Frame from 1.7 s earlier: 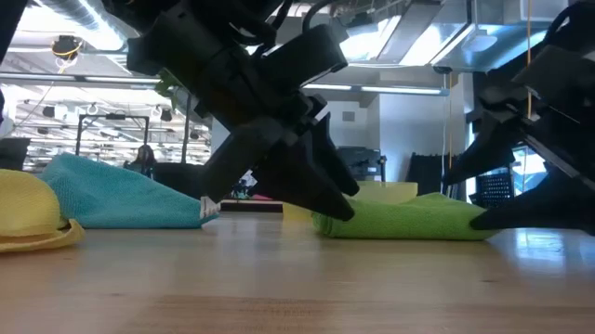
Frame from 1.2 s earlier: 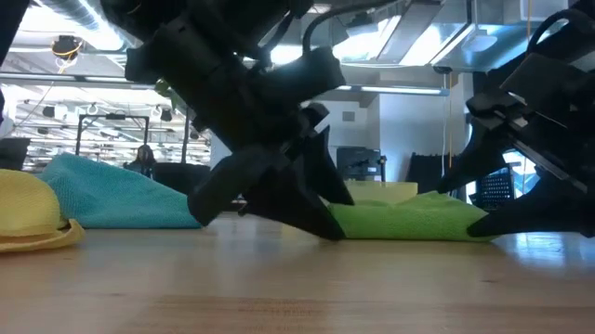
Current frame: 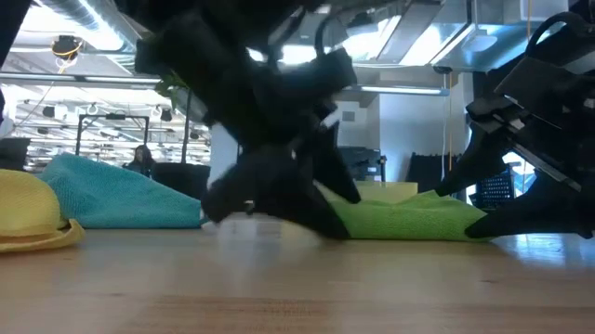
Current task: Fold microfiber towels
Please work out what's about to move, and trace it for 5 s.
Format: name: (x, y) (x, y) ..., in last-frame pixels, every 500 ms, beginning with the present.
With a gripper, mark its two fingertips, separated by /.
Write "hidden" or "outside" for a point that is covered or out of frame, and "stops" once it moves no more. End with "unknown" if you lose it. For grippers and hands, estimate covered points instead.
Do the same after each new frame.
green microfiber towel: (407, 218) (407, 218) (407, 218) (407, 218) (407, 216) (407, 215) (407, 214) (412, 206) (410, 203) (397, 182) (381, 156)
robot's left gripper: (359, 200)/(348, 234) (353, 214)/(339, 254) (337, 222)/(323, 258) (334, 235)/(325, 255) (331, 247)/(331, 248) (339, 229)/(339, 229) (354, 218)/(354, 218) (366, 190)/(366, 190) (359, 191)/(359, 191) (353, 179)/(353, 179) (331, 124)/(331, 124)
robot's right gripper: (475, 238)/(443, 197) (475, 238)/(444, 198) (475, 238)/(444, 198) (473, 237)/(442, 197) (483, 203)/(443, 169) (490, 212)/(450, 174) (477, 235)/(442, 191) (484, 244)/(449, 200) (481, 232)/(461, 208) (467, 214)/(465, 211) (425, 148)/(424, 146)

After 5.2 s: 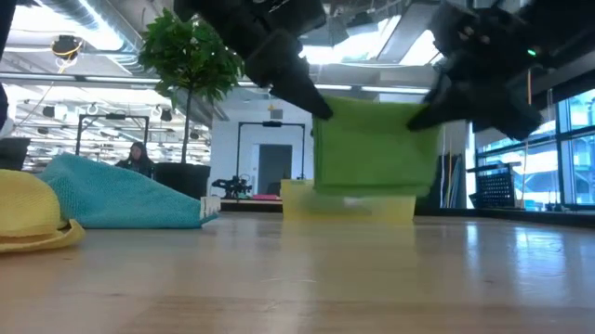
green microfiber towel: (375, 146) (352, 131) (341, 139) (336, 158) (337, 171) (341, 180) (344, 186) (347, 186) (349, 193) (349, 206) (351, 208)
robot's left gripper: (328, 114)/(328, 114) (313, 114)/(313, 114) (309, 115)/(309, 115) (307, 139)/(307, 139) (304, 147)/(304, 147) (309, 163)/(309, 163) (314, 176)/(314, 176) (321, 179)/(321, 179) (318, 163)/(317, 166) (314, 151)/(313, 152) (337, 80)/(333, 73)
robot's right gripper: (411, 120)/(411, 119) (375, 107)/(375, 106) (363, 117)/(363, 117) (359, 148)/(360, 147) (355, 154)/(355, 153) (360, 175)/(360, 174) (367, 184)/(367, 183) (374, 170)/(374, 170) (381, 177)/(374, 176) (387, 163)/(379, 163) (380, 72)/(366, 81)

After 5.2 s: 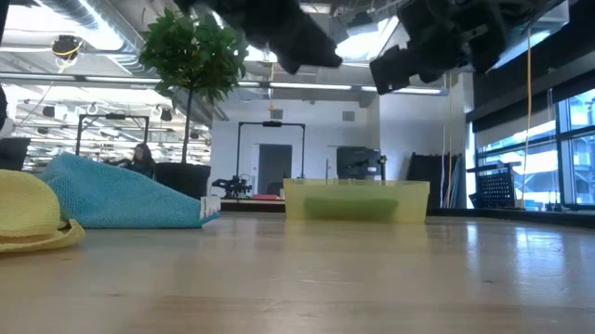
robot's left gripper: (339, 59)/(334, 49) (285, 6)/outside (237, 34)/(227, 19) (198, 34)/(186, 17) outside outside (148, 28)/(143, 18) (154, 78)/(151, 72) (154, 84)/(153, 78) stops
robot's right gripper: (392, 53)/(373, 64) (430, 39)/(407, 50) outside outside outside stops

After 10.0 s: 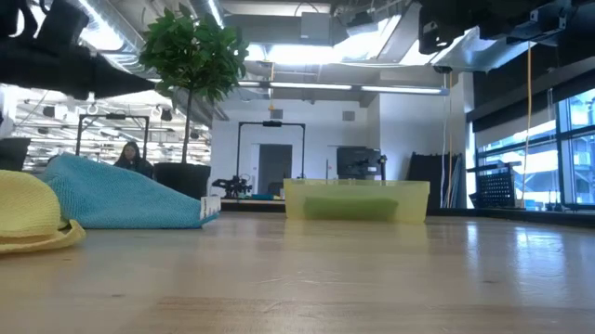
robot's left gripper: (153, 85)/(154, 86) (155, 74)/(154, 84) outside outside outside (177, 12)/outside (180, 81)/(174, 70) (176, 106)/(167, 90) (120, 120)/(113, 108) (91, 149)/(82, 139) (86, 179)/(80, 173)

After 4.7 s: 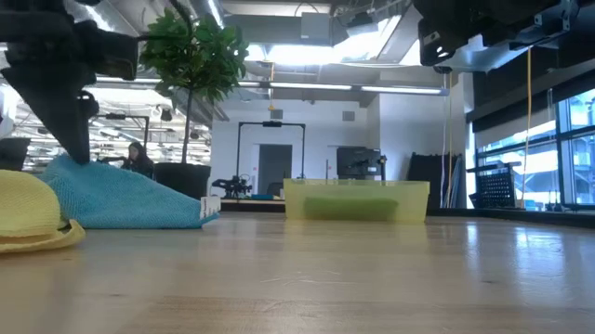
teal microfiber towel: (112, 197) (114, 201) (114, 199) (114, 199) (114, 199) (117, 201) (144, 194) (189, 144) (223, 110) (240, 104) (238, 104)
robot's left gripper: (86, 162)/(78, 152) (96, 179)/(92, 175) (104, 176)/(102, 170) (109, 161)/(106, 151) (85, 160)/(80, 156) (69, 198)/(61, 193) (113, 176)/(113, 176) (209, 69)/(209, 69) (234, 12)/(234, 12) (248, 0)/(248, 0) (248, 1)/(248, 1)
robot's right gripper: outside outside outside outside outside outside outside outside outside outside (396, 30)/(376, 31)

